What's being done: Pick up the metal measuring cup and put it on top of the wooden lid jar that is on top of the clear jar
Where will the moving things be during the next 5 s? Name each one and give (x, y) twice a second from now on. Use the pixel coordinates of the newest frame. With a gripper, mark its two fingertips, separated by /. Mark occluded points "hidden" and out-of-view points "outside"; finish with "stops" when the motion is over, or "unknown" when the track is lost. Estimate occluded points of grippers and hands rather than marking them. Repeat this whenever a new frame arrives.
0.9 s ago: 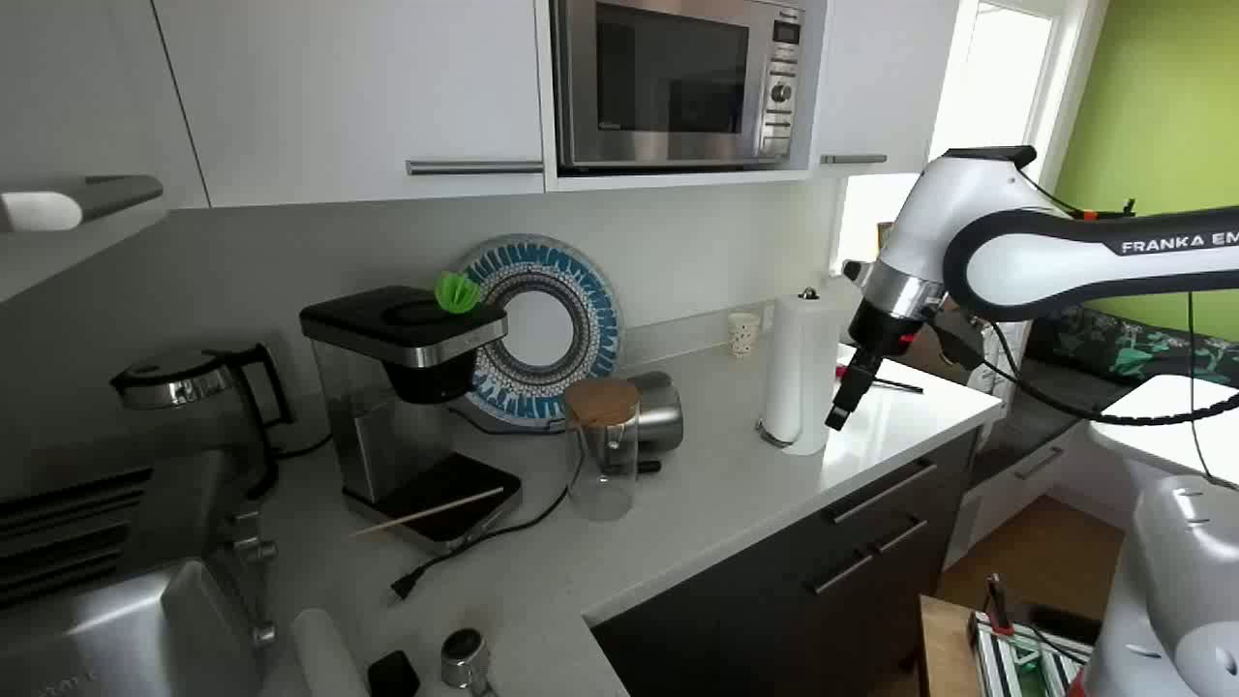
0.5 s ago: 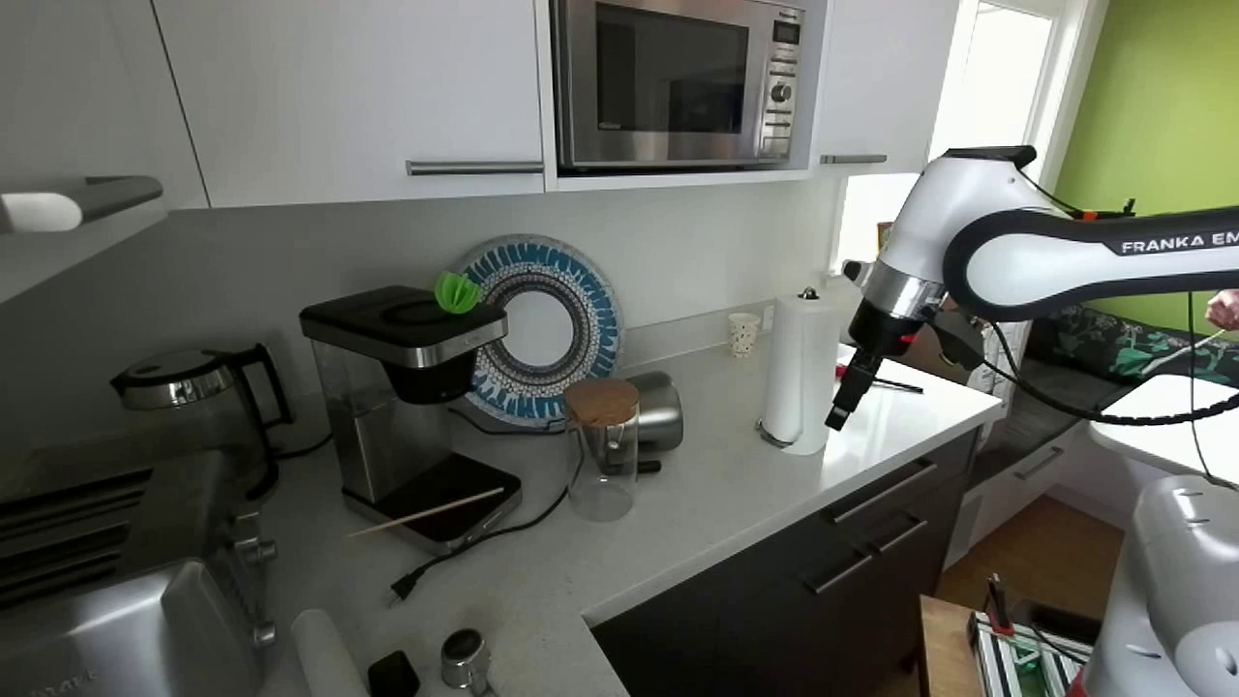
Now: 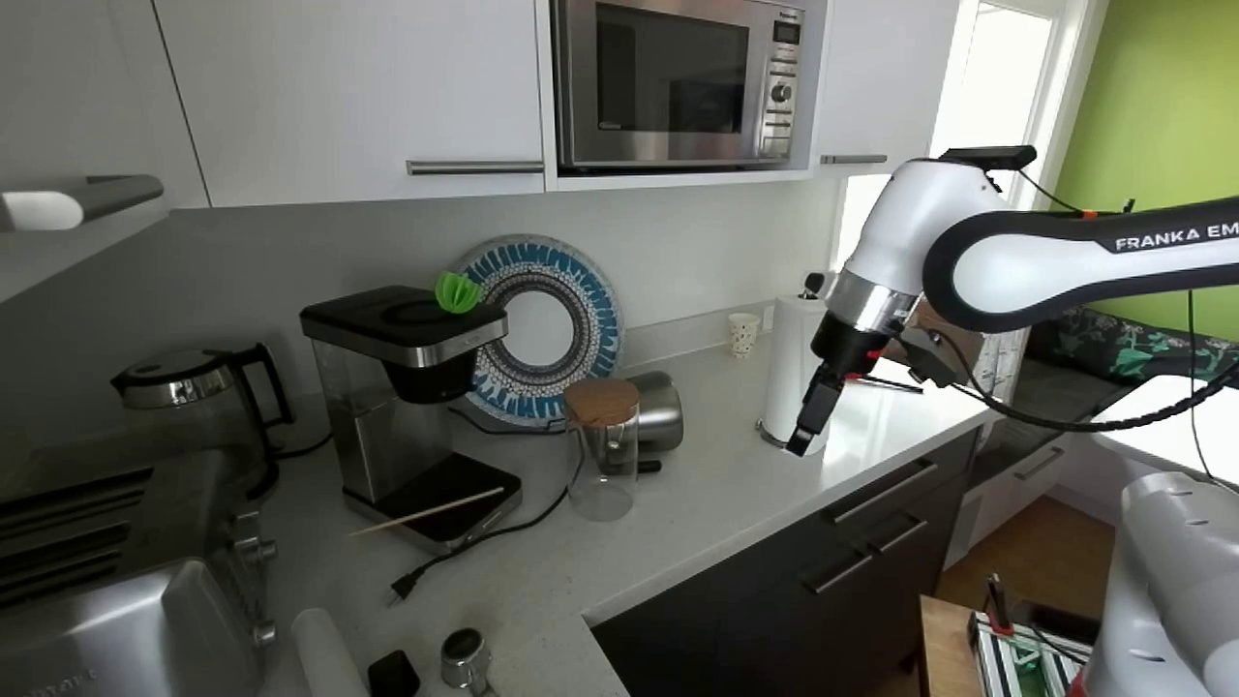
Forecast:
metal measuring cup: (467, 662) (467, 662) (467, 662) (467, 662) (467, 662) (467, 662) (467, 662) (467, 662) (486, 620) (536, 512) (541, 457)
gripper: (802, 425)/(793, 453) (711, 487)/(695, 528) (695, 500)/(660, 540) (601, 551)/(546, 591) (565, 573)/(508, 613) (528, 597)/(468, 646) (497, 631)/(454, 667) (487, 634)/(452, 664) (494, 597)/(459, 625) (564, 487)/(530, 501) (562, 445)/(528, 455)

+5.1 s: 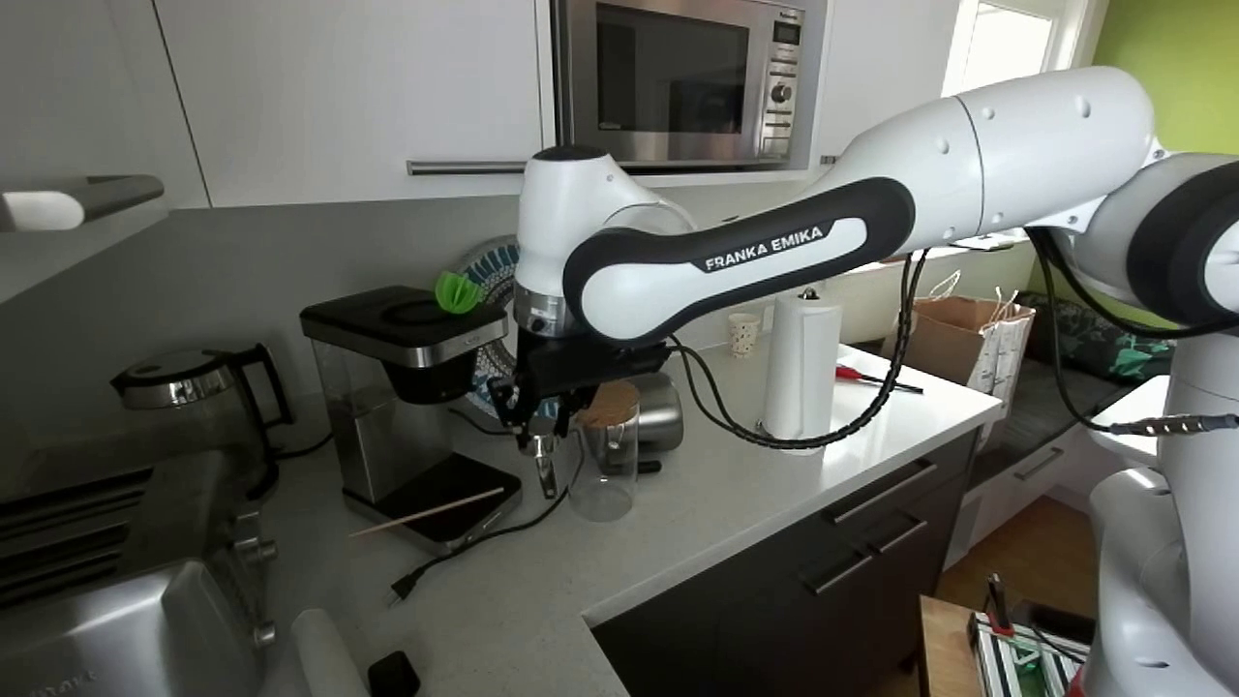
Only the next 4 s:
metal measuring cup: (542, 449) (559, 414) (577, 379) (597, 355) (614, 362) (617, 377) stops
gripper: (560, 433)/(525, 442) (576, 384)/(540, 389) (590, 372)/(553, 374) (616, 353)/(583, 352) (632, 361)/(599, 360) (640, 372)/(607, 370) (632, 373)/(600, 369) (628, 377)/(596, 372) (637, 371)/(581, 362)

